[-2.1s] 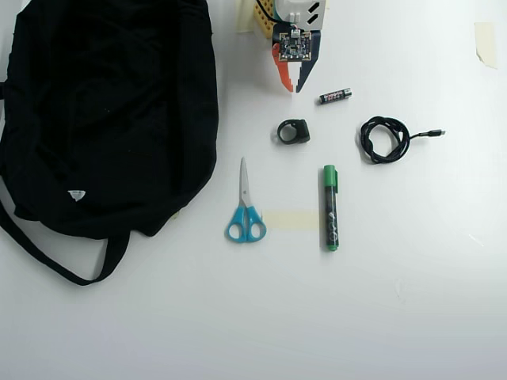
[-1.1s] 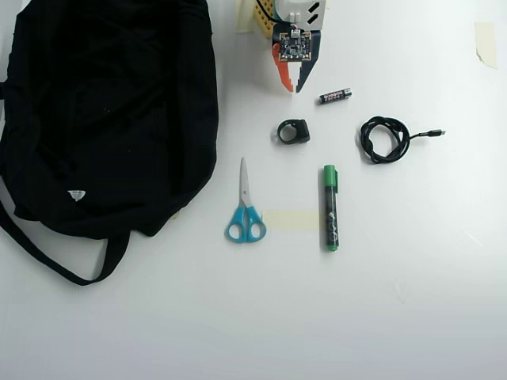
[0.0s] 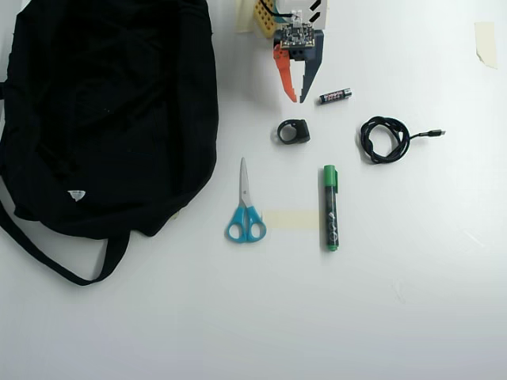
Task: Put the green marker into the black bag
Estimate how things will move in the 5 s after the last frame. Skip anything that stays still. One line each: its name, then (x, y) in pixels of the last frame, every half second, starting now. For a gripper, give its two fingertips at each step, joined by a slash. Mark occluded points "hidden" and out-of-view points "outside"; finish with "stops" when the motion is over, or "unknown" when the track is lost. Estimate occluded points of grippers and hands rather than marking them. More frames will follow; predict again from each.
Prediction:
gripper: (303, 106)/(303, 106) (326, 121)/(326, 121) (348, 175)/(348, 175) (335, 225)/(335, 225) (323, 236)/(323, 236) (327, 236)/(327, 236) (342, 206)/(342, 206) (339, 155)/(339, 155) (344, 134)/(344, 135) (340, 134)/(339, 135) (339, 135)/(339, 135)

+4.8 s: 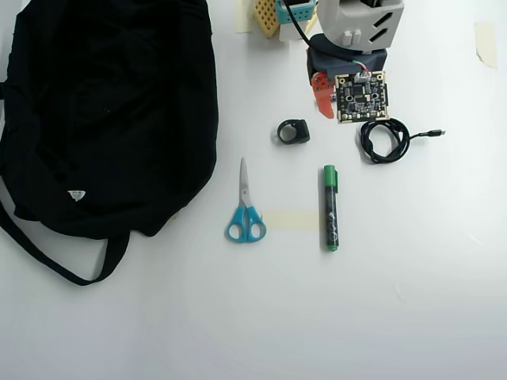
gripper: (340, 134)/(340, 135) (339, 135)/(339, 135) (355, 140)/(355, 140) (350, 160)/(347, 164) (346, 165)/(339, 174) (350, 178)/(339, 192) (353, 190)/(343, 204) (353, 196)/(342, 211) (349, 207)/(338, 222) (352, 208)/(341, 222) (360, 210)/(350, 225)

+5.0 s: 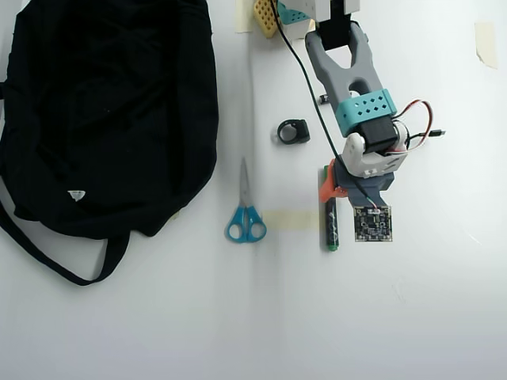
green marker: (331, 208) (331, 208) (331, 208) (331, 208) (331, 208) (329, 208) (327, 207) (329, 207) (330, 207) (332, 200) (335, 193)
gripper: (360, 210)/(350, 225) (362, 216)/(351, 232) (351, 211)/(340, 227) (345, 211)/(332, 228) (342, 211)/(329, 229) (342, 211)/(329, 228) (340, 212)/(332, 222) (340, 212)/(337, 216) (340, 212)/(337, 216) (341, 204)/(338, 208) (347, 199)/(344, 203)

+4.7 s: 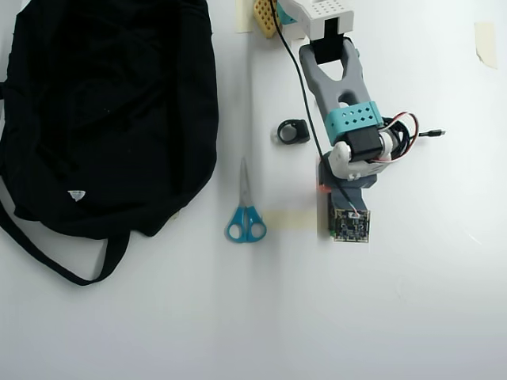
green marker: (333, 195) (336, 193) (339, 190) (342, 182) (342, 169) (340, 161) (330, 149) (312, 137) (279, 124) (195, 107) (111, 59)
gripper: (343, 199)/(340, 203) (349, 199)/(346, 203) (349, 198)/(346, 202) (353, 193)/(350, 197) (353, 181)/(350, 185) (350, 175)/(347, 179) (344, 167)/(340, 171) (325, 158)/(321, 162) (283, 146)/(278, 148) (202, 131)/(196, 131) (89, 51)/(82, 47)

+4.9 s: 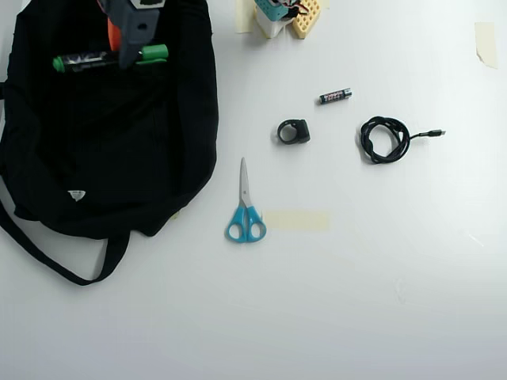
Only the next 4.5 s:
green marker: (111, 59) (113, 59) (117, 66) (121, 73) (123, 78) stops
gripper: (109, 71)/(102, 68) (107, 68)/(101, 64) (122, 92)/(94, 79) (316, 140)/(316, 140) (339, 104)/(339, 104) (302, 98)/(302, 98) (292, 100)/(292, 100) (295, 93)/(295, 93) stops

